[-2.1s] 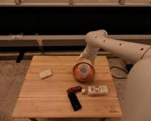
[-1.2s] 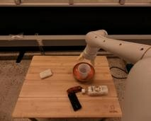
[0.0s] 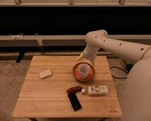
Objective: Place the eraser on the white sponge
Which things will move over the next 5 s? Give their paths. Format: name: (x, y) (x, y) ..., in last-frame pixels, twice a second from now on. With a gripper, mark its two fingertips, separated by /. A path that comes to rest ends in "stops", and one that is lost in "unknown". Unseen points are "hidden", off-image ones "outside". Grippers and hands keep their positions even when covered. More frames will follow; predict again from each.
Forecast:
robot's right gripper: (77, 62)/(92, 67) (74, 67)/(90, 71) (65, 82)/(82, 84) (61, 96)/(79, 95) (61, 97)/(79, 96) (61, 97)/(78, 97) (61, 97)/(79, 96) (64, 97)/(80, 93) (67, 96)/(83, 92) (66, 102)/(82, 97) (67, 103)/(80, 98)

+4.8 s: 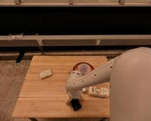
black rectangular eraser: (75, 101) (75, 101) (74, 102) (66, 98) (57, 92) (53, 85) (54, 78) (54, 74) (51, 73) (48, 72) (46, 72)
robot's right gripper: (67, 103)/(82, 98) (70, 102)/(77, 99) (73, 100)/(74, 100) (64, 97)/(65, 96) (56, 93)/(57, 92) (51, 86)/(52, 85) (54, 78)/(55, 77) (51, 74)/(52, 74) (48, 75)/(49, 74) (43, 76)/(49, 72) (35, 77)/(47, 68)

